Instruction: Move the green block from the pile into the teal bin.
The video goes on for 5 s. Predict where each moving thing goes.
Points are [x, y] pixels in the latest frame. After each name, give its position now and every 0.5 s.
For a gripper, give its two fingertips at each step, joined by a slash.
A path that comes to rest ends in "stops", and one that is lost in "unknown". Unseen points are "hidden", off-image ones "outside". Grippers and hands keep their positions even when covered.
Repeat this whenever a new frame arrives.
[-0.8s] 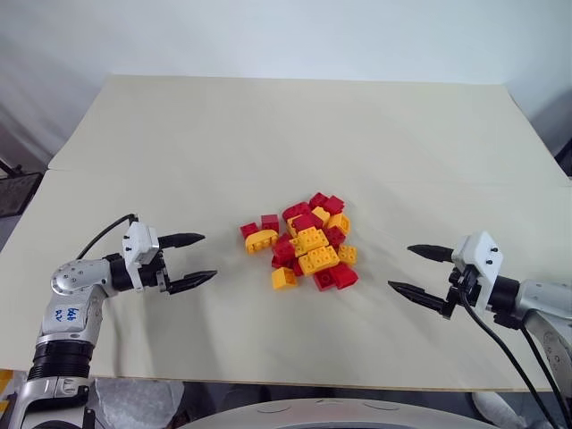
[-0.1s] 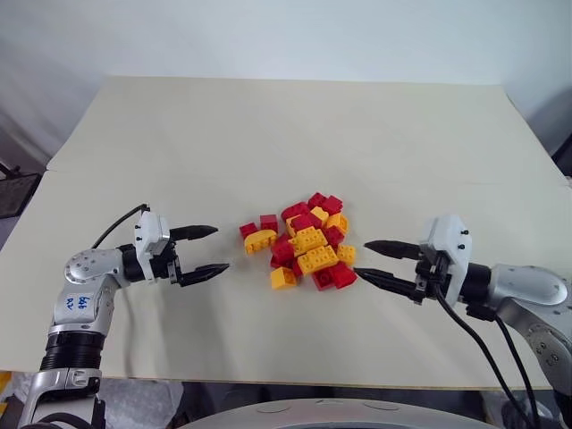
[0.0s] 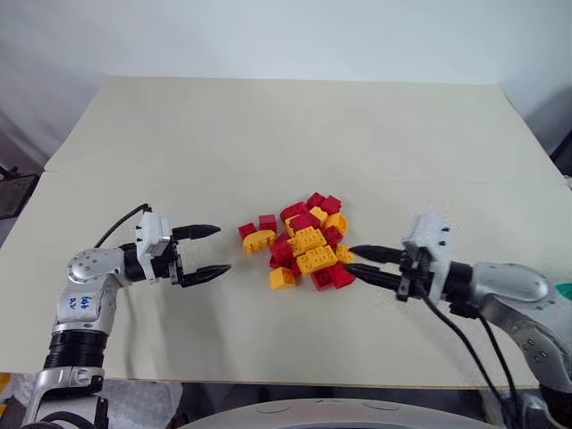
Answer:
long yellow block: [317, 260] hidden hidden hidden hidden [378, 222] [382, 223] [386, 223] [387, 223] [391, 223] [395, 223]
wide yellow block: [307, 240] [311, 227] [314, 214] [351, 199] [379, 196] [403, 193] [409, 190] [410, 190] [411, 191] [413, 193] [416, 195]
small yellow block: [337, 223] hidden hidden hidden hidden [364, 201] [364, 201] hidden hidden hidden [377, 202]
left gripper: [221, 229]/[231, 266] [223, 233]/[229, 275] [224, 237]/[226, 283] [229, 235]/[231, 280] [234, 232]/[236, 278] [237, 231]/[240, 277] [235, 236]/[240, 282] [237, 237]/[241, 284] [248, 231]/[252, 278] [289, 223]/[290, 271] [330, 216]/[329, 263]
right gripper: [349, 249]/[343, 265] [326, 235]/[320, 246] [304, 221]/[298, 226] [336, 203]/[326, 214] [360, 189]/[343, 210] [370, 179]/[349, 208] [346, 189]/[329, 214] [348, 199]/[333, 220] [347, 201]/[336, 216] outside outside

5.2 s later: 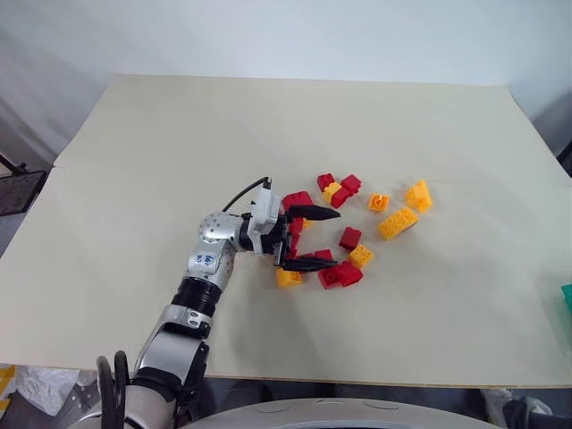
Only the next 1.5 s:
left gripper: [341, 214]/[339, 263] [306, 215]/[309, 258] [272, 216]/[279, 254] [233, 222]/[245, 256]

